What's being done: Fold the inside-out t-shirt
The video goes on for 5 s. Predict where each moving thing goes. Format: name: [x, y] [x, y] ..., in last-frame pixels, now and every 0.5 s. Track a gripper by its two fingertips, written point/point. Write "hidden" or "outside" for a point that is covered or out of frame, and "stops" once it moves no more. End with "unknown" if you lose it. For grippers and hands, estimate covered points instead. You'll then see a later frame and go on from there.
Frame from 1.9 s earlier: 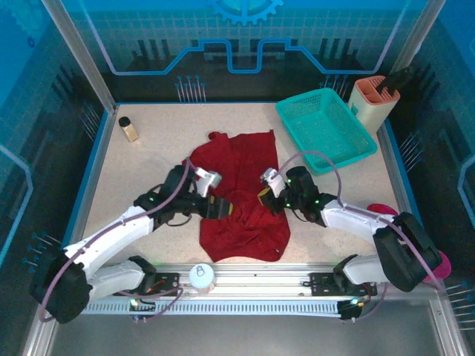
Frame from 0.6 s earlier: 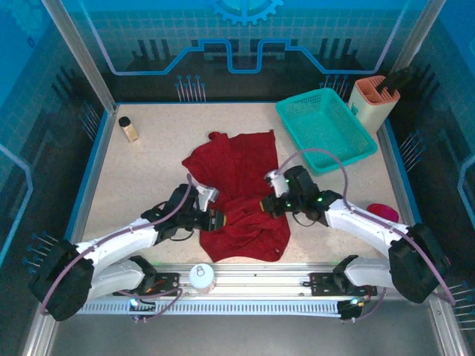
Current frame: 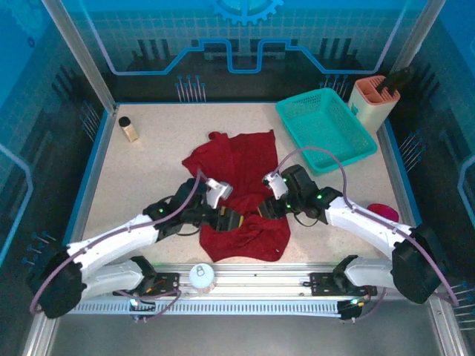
robot's left gripper: [232, 214]/[242, 219] [242, 212]/[242, 212] [234, 205]/[237, 206] [242, 209]/[248, 213] [236, 205]/[237, 205] [219, 202]/[227, 205] [241, 214]/[248, 220] [243, 213]/[243, 213] [236, 213]/[239, 215] [226, 207]/[233, 213] [235, 211]/[243, 220]
robot's right gripper: [260, 209]/[266, 205] [257, 220]/[264, 214] [250, 216]/[250, 215] [255, 215]/[261, 209] [256, 217]/[258, 216] [254, 233]/[254, 232] [268, 226]/[274, 225] [261, 217]/[266, 217] [253, 213]/[253, 212] [250, 206]/[250, 205] [248, 209]/[248, 209]

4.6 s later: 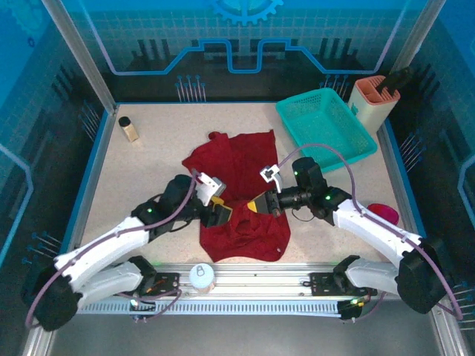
robot's left gripper: [223, 203]/[232, 211] [238, 212]/[243, 218] [244, 208]/[245, 208] [244, 200]/[244, 200] [239, 198]/[239, 198] [227, 198]/[227, 198] [222, 199]/[223, 199] [208, 211]/[208, 211] stops
robot's right gripper: [249, 206]/[250, 206] [247, 209]/[247, 209] [248, 204]/[251, 202] [246, 222]/[251, 215] [258, 208]/[259, 208] [247, 227]/[251, 217] [247, 215]/[251, 210] [242, 229]/[242, 228] [231, 230]/[233, 221] [221, 217]/[223, 211] [224, 224]/[225, 214]

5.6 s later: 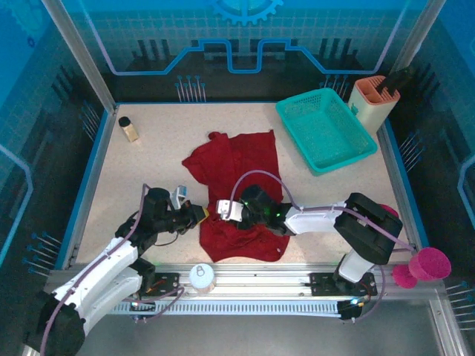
robot's left gripper: [208, 214]/[208, 213] [207, 214]/[207, 214] [203, 216]/[203, 216] [203, 218]/[203, 218] [203, 220]/[203, 220] [203, 220]/[203, 220] [200, 222]/[200, 221] [192, 223]/[192, 222] stops
robot's right gripper: [226, 215]/[227, 209] [224, 221]/[224, 220] [225, 218]/[226, 216] [226, 227]/[229, 217] [225, 216]/[228, 208] [220, 222]/[223, 213] [220, 216]/[220, 216] [220, 247]/[219, 243] [226, 231]/[228, 222] [226, 208]/[227, 208] [221, 235]/[222, 224]

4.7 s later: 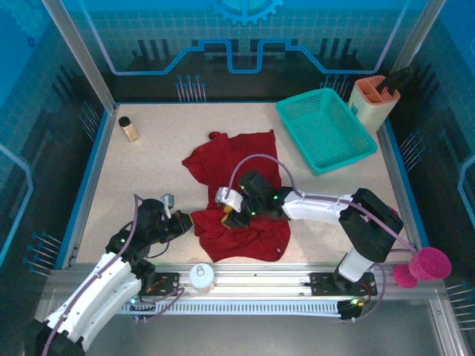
robot's left gripper: [191, 220]/[192, 220] [192, 220]/[192, 220] [191, 214]/[191, 214] [193, 218]/[193, 218] [194, 218]/[194, 218] [193, 215]/[193, 215] [192, 214]/[192, 214] [193, 217]/[193, 217] [195, 212]/[195, 212] [195, 207]/[196, 207] [199, 218]/[199, 218]
robot's right gripper: [224, 221]/[226, 212] [225, 227]/[225, 227] [226, 207]/[227, 206] [234, 217]/[239, 209] [210, 229]/[217, 218] [198, 222]/[220, 204] [196, 222]/[218, 206] [206, 217]/[230, 208] [214, 219]/[239, 209] [231, 214]/[246, 205] [227, 222]/[228, 222]

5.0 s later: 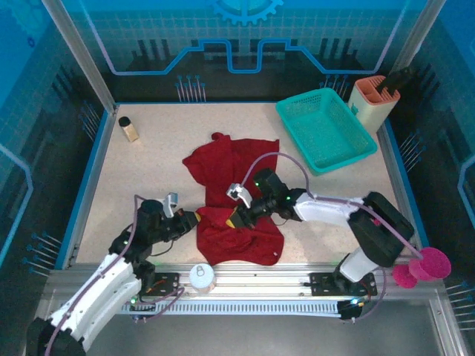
robot's left gripper: [199, 218]/[199, 218] [199, 221]/[200, 221] [199, 220]/[200, 220] [200, 216]/[200, 216] [198, 207]/[198, 207] [197, 206]/[197, 206] [197, 206]/[198, 206] [195, 185]/[195, 185] [192, 167]/[192, 167] [176, 175]/[189, 170] [266, 230]/[267, 250]
robot's right gripper: [227, 223]/[228, 222] [237, 217]/[247, 209] [224, 228]/[233, 216] [224, 219]/[225, 219] [234, 214]/[236, 213] [240, 222]/[253, 218] [233, 228]/[237, 228] [240, 241]/[241, 241] [186, 241]/[186, 241] [212, 232]/[232, 215] [298, 182]/[321, 189]

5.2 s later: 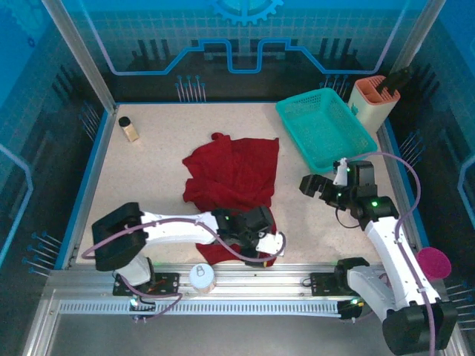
red t-shirt: [234, 198] [234, 198] [235, 185] [236, 183] [233, 172] [247, 183] [250, 164] [239, 126] [238, 148] [236, 169] [236, 174]
robot's left gripper: [268, 241]/[264, 261] [279, 245]/[278, 246] [274, 180]/[274, 180] [268, 170]/[268, 170] [229, 140]/[229, 141] [162, 114]/[162, 114] [185, 98]/[186, 99] [162, 31]/[162, 31] [182, 155]/[183, 155] [187, 209]/[197, 206] [219, 196]/[230, 195]
robot's right gripper: [303, 184]/[323, 193] [301, 190]/[321, 200] [275, 218]/[291, 216] [245, 244]/[260, 228] [250, 214]/[251, 213] [301, 149]/[302, 148] [303, 100]/[303, 99] [288, 32]/[289, 31] [267, 156]/[267, 155] [276, 240]/[273, 216] [244, 204]/[258, 194]

